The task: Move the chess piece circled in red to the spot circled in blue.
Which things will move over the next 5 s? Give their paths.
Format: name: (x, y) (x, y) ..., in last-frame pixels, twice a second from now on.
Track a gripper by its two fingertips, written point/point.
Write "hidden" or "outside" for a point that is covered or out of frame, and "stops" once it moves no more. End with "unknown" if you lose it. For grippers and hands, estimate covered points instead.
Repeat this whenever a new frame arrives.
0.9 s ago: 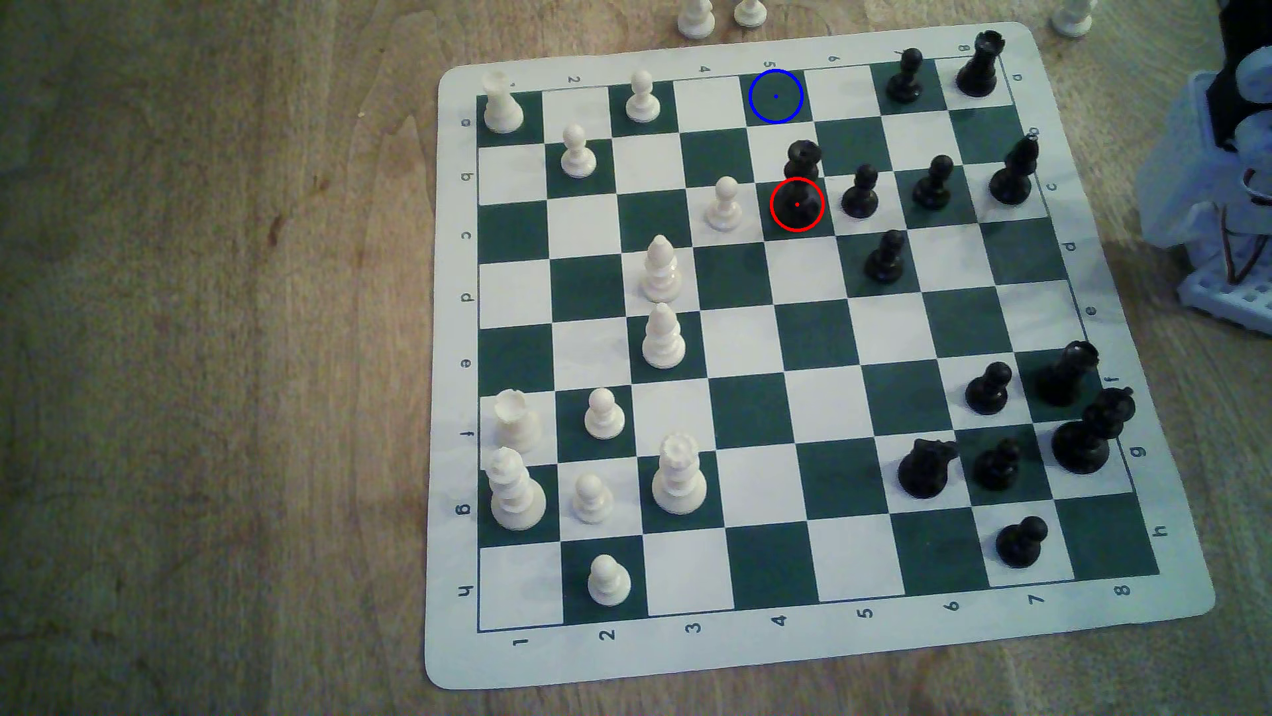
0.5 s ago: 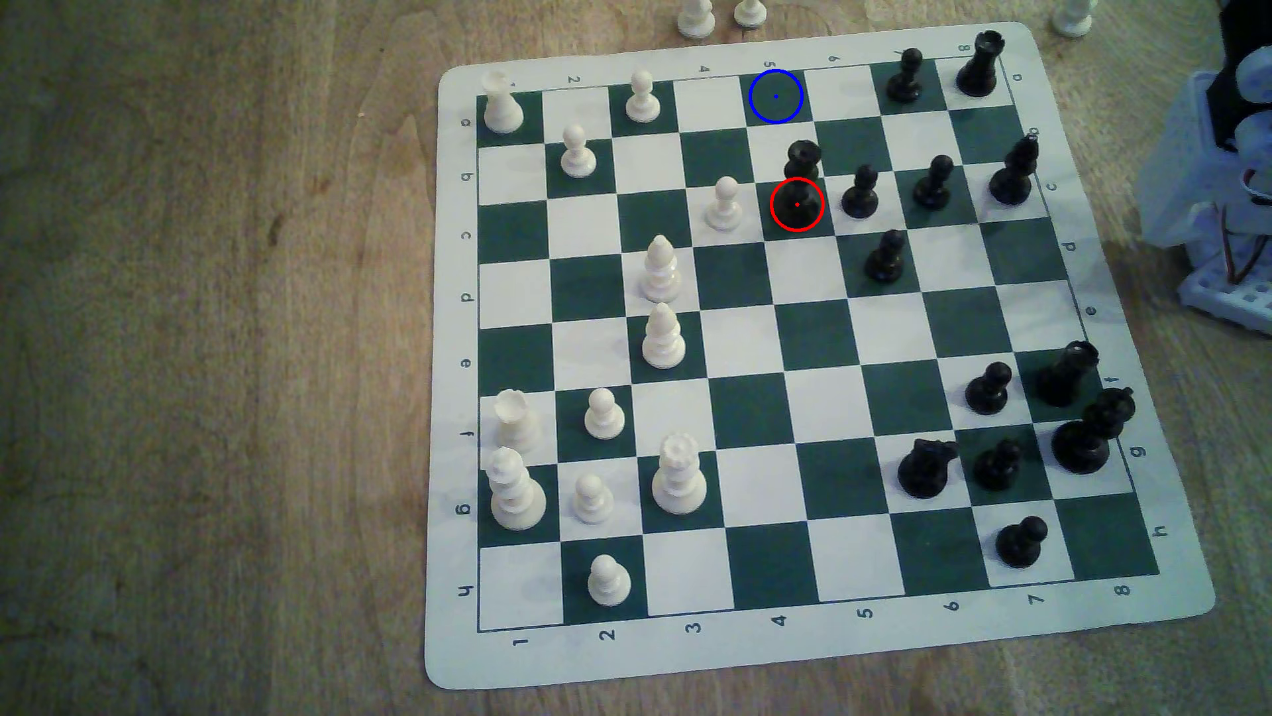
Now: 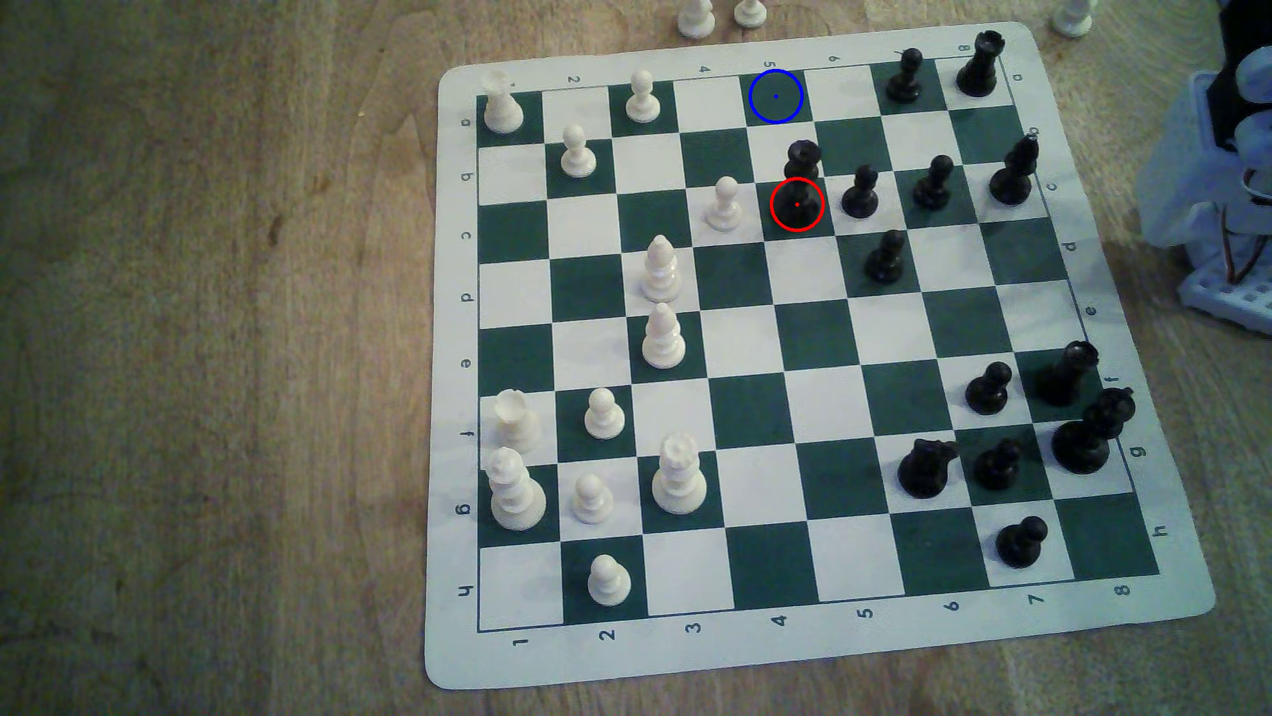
black chess queen: (799, 185) (799, 185) (799, 185) (799, 185) (799, 185) (799, 185) (799, 185) (799, 185) (798, 184) (795, 183) (785, 92)
gripper: outside outside outside (858, 28)/(859, 34) (822, 77)/(823, 98) (849, 162)/(851, 181) (819, 159)/(822, 206) (798, 153)/(797, 190) (790, 165)/(788, 191) (780, 168)/(779, 183) (790, 91)/(787, 106)

